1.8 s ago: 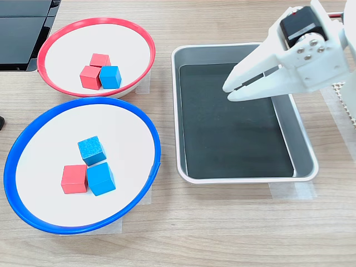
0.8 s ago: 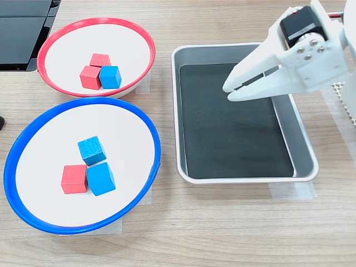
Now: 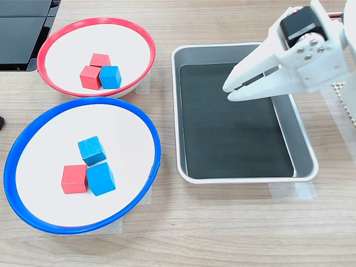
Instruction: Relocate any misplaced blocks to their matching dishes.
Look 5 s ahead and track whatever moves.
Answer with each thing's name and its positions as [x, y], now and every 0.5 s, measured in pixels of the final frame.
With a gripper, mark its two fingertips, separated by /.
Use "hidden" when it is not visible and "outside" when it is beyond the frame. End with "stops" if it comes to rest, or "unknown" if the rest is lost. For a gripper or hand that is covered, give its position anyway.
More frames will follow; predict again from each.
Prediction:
smooth blue cube: [110, 77] [110, 77] [110, 77] [110, 77] [110, 77] [110, 77] [110, 77] [110, 77] [113, 76] [117, 75] [108, 70]
white robot gripper: [224, 90]/[229, 98] [224, 90]/[229, 98] [211, 57]/[218, 65] [169, 36]/[175, 39] [129, 33]/[132, 31] [114, 58]/[118, 51] [111, 83]/[115, 66] [105, 91]/[111, 67] [106, 90]/[112, 67] [108, 88]/[115, 68] [95, 85]/[107, 64]

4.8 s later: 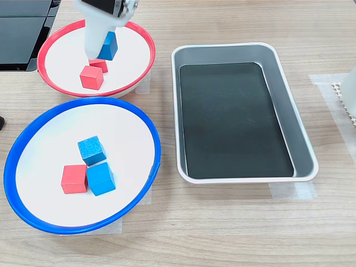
smooth blue cube: [105, 46] [113, 108] [124, 130] [110, 151] [105, 157] [105, 157] [105, 157] [105, 157] [113, 156] [122, 155] [122, 155]
speckled blue cube: [92, 151] [92, 151] [92, 151] [84, 154] [81, 155] [81, 155] [81, 155] hidden hidden hidden hidden
white robot gripper: [92, 58]/[103, 40] [101, 124]/[111, 101] [116, 148]/[122, 123] [113, 163]/[118, 138] [62, 173]/[77, 145] [40, 182]/[60, 151] [49, 191]/[65, 157] [54, 206]/[68, 167] [65, 207]/[75, 167] [75, 198]/[79, 167] [74, 192]/[79, 164]

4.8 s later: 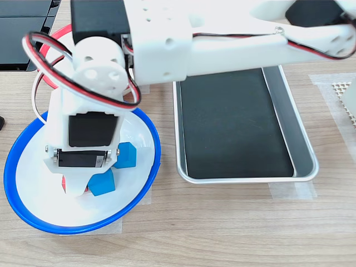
red cube: [75, 178] [75, 170] [72, 164] [93, 120] [114, 76] [117, 72] stops
white robot gripper: [74, 196]/[79, 167] [74, 187]/[78, 160] [67, 181]/[75, 154] [87, 133]/[96, 112] [108, 85]/[118, 70] [110, 82]/[120, 66] [104, 80]/[116, 60] [107, 52]/[116, 39] [172, 73]/[178, 71] [217, 83]/[222, 89] [225, 84]/[230, 93]

